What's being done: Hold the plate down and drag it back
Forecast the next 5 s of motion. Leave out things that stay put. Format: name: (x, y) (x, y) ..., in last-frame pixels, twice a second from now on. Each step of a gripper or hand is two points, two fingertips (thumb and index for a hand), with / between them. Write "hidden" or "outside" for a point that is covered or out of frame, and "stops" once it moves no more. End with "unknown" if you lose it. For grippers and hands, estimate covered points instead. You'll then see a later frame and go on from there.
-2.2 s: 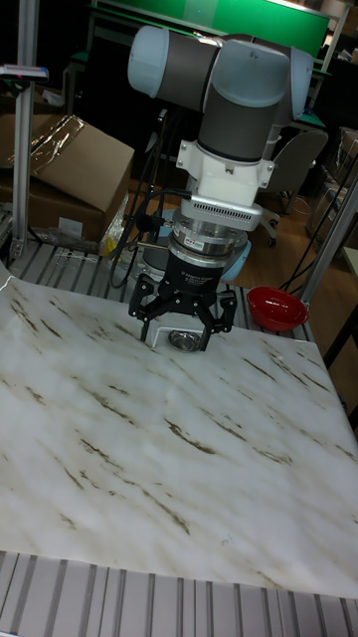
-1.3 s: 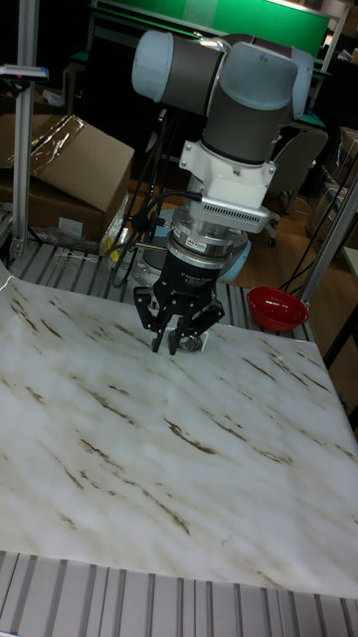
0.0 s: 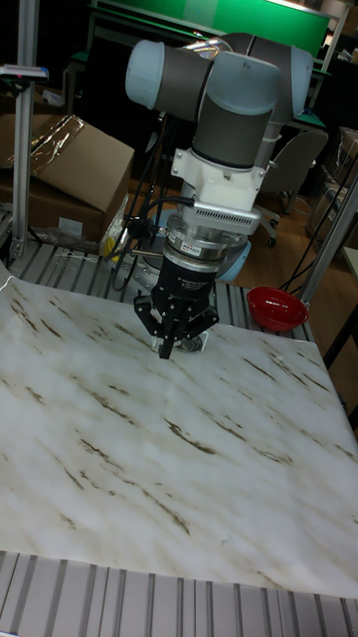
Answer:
black two-finger gripper: (162, 357)/(167, 358) (166, 357)/(171, 358) (170, 356)/(175, 357) (173, 354)/(178, 355) (174, 351)/(179, 352) (176, 349)/(181, 350) (179, 370)/(183, 371) (181, 386)/(185, 386) (179, 383)/(183, 384) (177, 381)/(181, 381) (176, 379)/(180, 379)

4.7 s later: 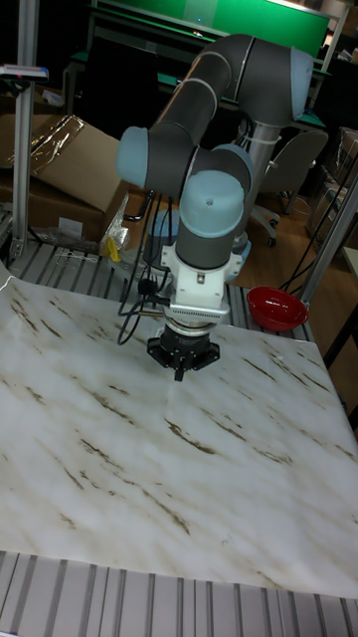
black two-finger gripper: (176, 380)/(181, 381) (174, 379)/(179, 379) (167, 379)/(172, 380) (166, 376)/(170, 377) (173, 367)/(178, 368) (178, 357)/(182, 358) (183, 348)/(187, 348) (183, 345)/(187, 346) (182, 344)/(186, 345) stops

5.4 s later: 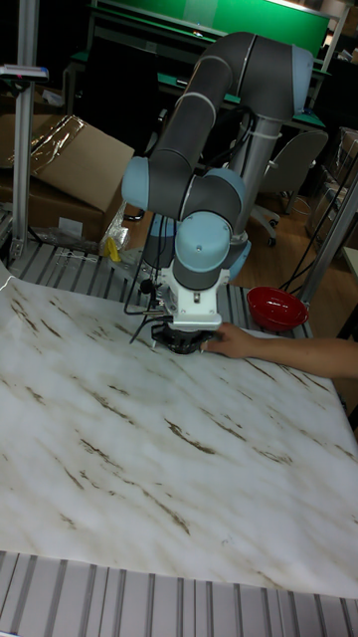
small round metal plate: (183, 343) (182, 345) (178, 353) (173, 361) (170, 368) (169, 375) (167, 381) (165, 386) stops
clear U-shaped acrylic stand: (181, 333) (181, 335) (179, 341) (178, 348) (177, 354) (176, 361) (176, 366) stops
black two-finger gripper: (180, 346)/(183, 346) (177, 348)/(181, 349) (173, 358)/(177, 358) (169, 367)/(173, 368) (166, 375)/(170, 376) (163, 382)/(166, 383) (159, 389)/(163, 390) (157, 394)/(161, 395) (157, 391)/(161, 392) (159, 386)/(163, 387) (160, 385)/(164, 386)
human hand: (201, 346)/(204, 327) (202, 350)/(203, 329) (202, 357)/(201, 333) (201, 363)/(198, 336) (201, 370)/(197, 341) (200, 377)/(196, 346) (210, 385)/(205, 355) (262, 394)/(251, 376) outside outside outside

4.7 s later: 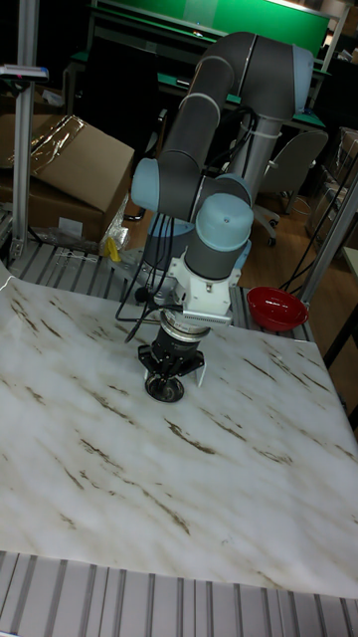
small round metal plate: (164, 388) (164, 388) (164, 390) (164, 391) (163, 396) (162, 404) (162, 405) (163, 408) (164, 411) stops
black two-finger gripper: (160, 384)/(164, 385) (160, 386)/(164, 387) (161, 393)/(166, 394) (163, 401)/(168, 402) (163, 407)/(167, 408) (161, 412)/(166, 413) (161, 413)/(165, 414) (159, 417)/(164, 418) (158, 422)/(162, 423) (156, 421)/(161, 423) (154, 416)/(158, 417)

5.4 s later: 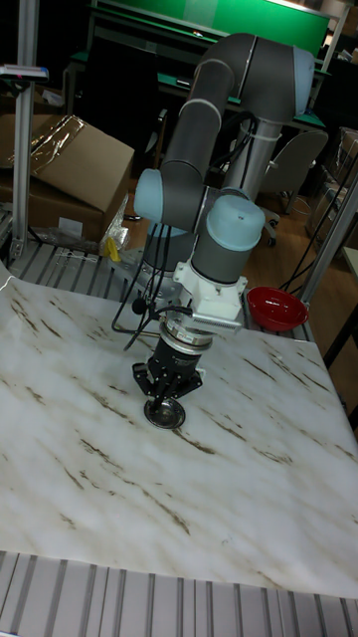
black two-finger gripper: (152, 411)/(156, 413) (159, 411)/(163, 412) (164, 418)/(169, 420) (169, 408)/(173, 409) (173, 386)/(177, 387) (177, 384)/(182, 385) (182, 381)/(186, 383) (186, 379)/(191, 380) (193, 375)/(198, 376) (204, 355)/(209, 356) (212, 338)/(216, 340)

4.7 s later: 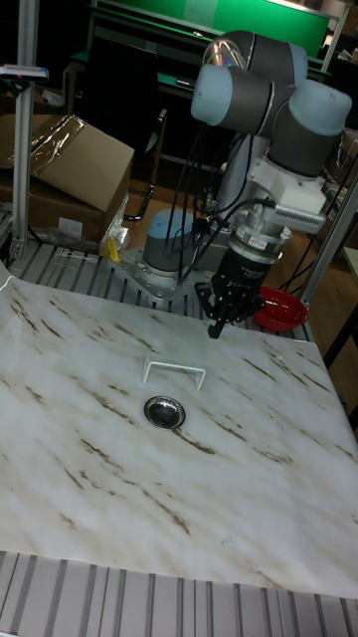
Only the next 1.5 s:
black two-finger gripper: (211, 336)/(215, 338) (212, 339)/(217, 341) (214, 343)/(219, 345) (216, 346)/(220, 348)

